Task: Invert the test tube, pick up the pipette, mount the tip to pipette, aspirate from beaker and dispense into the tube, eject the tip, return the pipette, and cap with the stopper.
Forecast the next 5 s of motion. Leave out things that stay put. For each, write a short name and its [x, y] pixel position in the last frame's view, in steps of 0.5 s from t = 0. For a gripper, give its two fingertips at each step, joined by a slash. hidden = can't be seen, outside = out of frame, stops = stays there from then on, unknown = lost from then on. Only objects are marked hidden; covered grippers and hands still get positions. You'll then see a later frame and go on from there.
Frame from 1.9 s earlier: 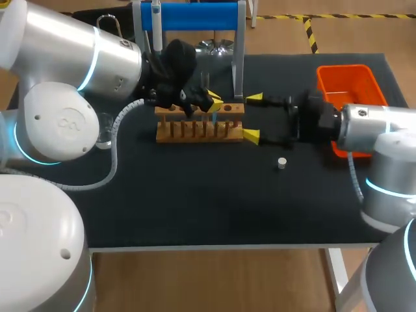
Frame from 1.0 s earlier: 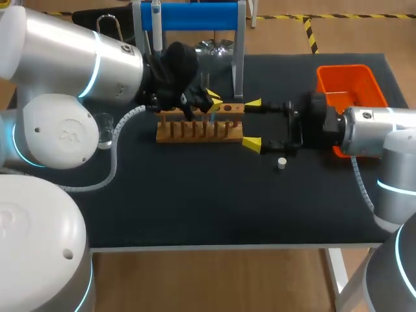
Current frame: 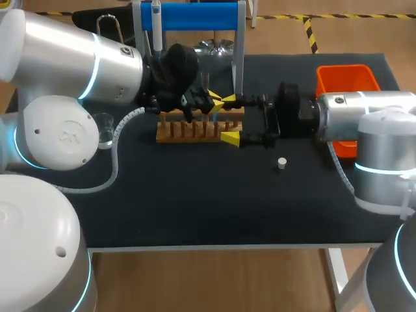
translucent blue pipette tip: [215, 112] [215, 112] [215, 112] [215, 112] [215, 112] [215, 113] [240, 118] [280, 127] [311, 134] [321, 137] [321, 137]
robot's left gripper: [221, 101]/[222, 104] [221, 101]/[222, 104] [221, 101]/[222, 104] [221, 101]/[222, 104] [221, 101]/[222, 104] [221, 102]/[222, 104] [216, 92]/[227, 114] [214, 89]/[229, 117] [214, 89]/[229, 117] [214, 89]/[229, 117] [204, 80]/[221, 106]
robot's right gripper: [218, 135]/[216, 106] [211, 130]/[207, 103] [204, 124]/[201, 107] [201, 121]/[199, 111] [204, 120]/[202, 111] [204, 116]/[204, 115] [219, 119]/[218, 117] [267, 125]/[266, 123] [307, 139]/[306, 137] [311, 141]/[310, 139] [311, 141]/[310, 139]

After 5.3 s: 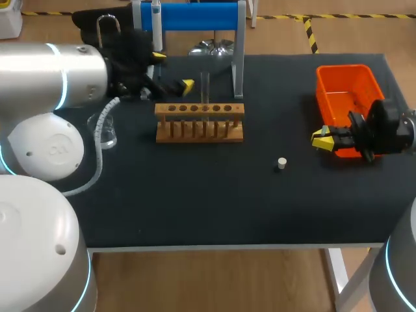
robot's left gripper: [166, 59]/[190, 80] [141, 44]/[169, 58] [135, 37]/[165, 46] [135, 31]/[167, 36] [138, 28]/[171, 30] [145, 27]/[168, 28] [151, 25]/[166, 26] [149, 20]/[164, 22] [149, 17]/[164, 19] [150, 15]/[163, 16] [152, 15]/[164, 16]

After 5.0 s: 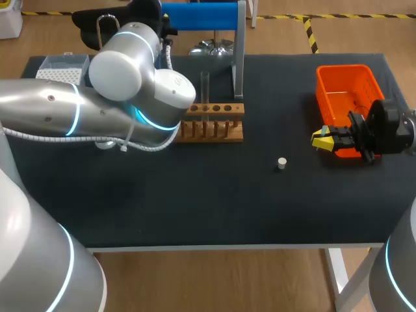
white pipette with blue shaft: [157, 35] [157, 35] [157, 35] [157, 35] hidden hidden hidden hidden [161, 31] [166, 32] [170, 32]
robot's left gripper: [152, 15]/[164, 16] [152, 16]/[163, 17] [153, 16]/[163, 16] [152, 16]/[162, 17] [153, 16]/[161, 17] [152, 8]/[160, 8] [158, 3]/[167, 4] [161, 5]/[170, 7] [154, 9]/[163, 12] [162, 7]/[170, 10] [168, 5]/[176, 10]

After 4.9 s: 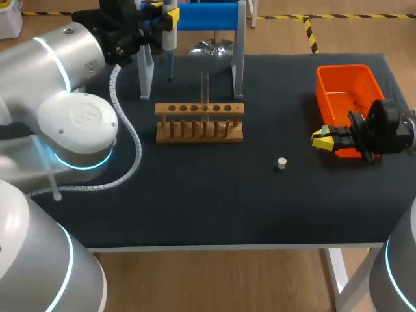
white pipette with blue shaft: [170, 33] [168, 31] [187, 36] [201, 39] [213, 40] [220, 39] stops
translucent blue pipette tip: [321, 137] [321, 137] [321, 137] [321, 137] [321, 137] [321, 137] [321, 137] [321, 137] [321, 137] [315, 135] [290, 131]
robot's left gripper: [170, 5]/[177, 10] [168, 5]/[175, 10] [189, 11]/[193, 17] [206, 15]/[207, 23] [222, 16]/[222, 23] [228, 14]/[228, 21] stops
robot's right gripper: [311, 141]/[310, 139] [311, 141]/[310, 139] [311, 141]/[310, 139] [311, 141]/[310, 139] [311, 141]/[310, 139] [311, 141]/[310, 139] [311, 141]/[310, 139] [311, 141]/[310, 139] [311, 141]/[310, 139] [304, 138]/[303, 136] [280, 135]/[279, 133]

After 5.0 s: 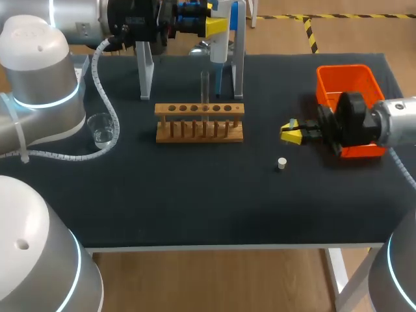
translucent blue pipette tip: [290, 131] [259, 129] [239, 123] [228, 117] [221, 115] [217, 114] [215, 113] [215, 112] [216, 111] stops
robot's right gripper: [280, 135]/[279, 133] [250, 133]/[249, 131] [229, 126]/[228, 124] [218, 121]/[218, 119] [211, 119]/[211, 117] [207, 119]/[206, 117] [205, 117]/[205, 115] [206, 115]/[205, 114] [207, 114]/[206, 112] stops

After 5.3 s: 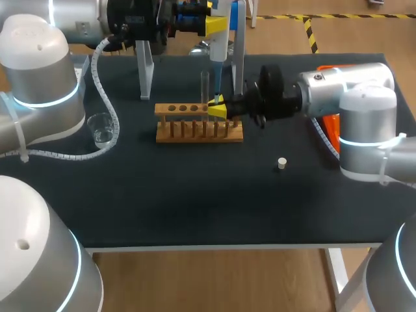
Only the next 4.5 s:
robot's right gripper: [206, 110]/[205, 108] [205, 109]/[205, 107] [204, 108]/[204, 106] [204, 106]/[204, 104] [203, 101]/[203, 99] [205, 104]/[203, 96] [228, 128]/[220, 101] [266, 135]/[259, 107] [285, 139]/[277, 111] [285, 140]/[277, 111]

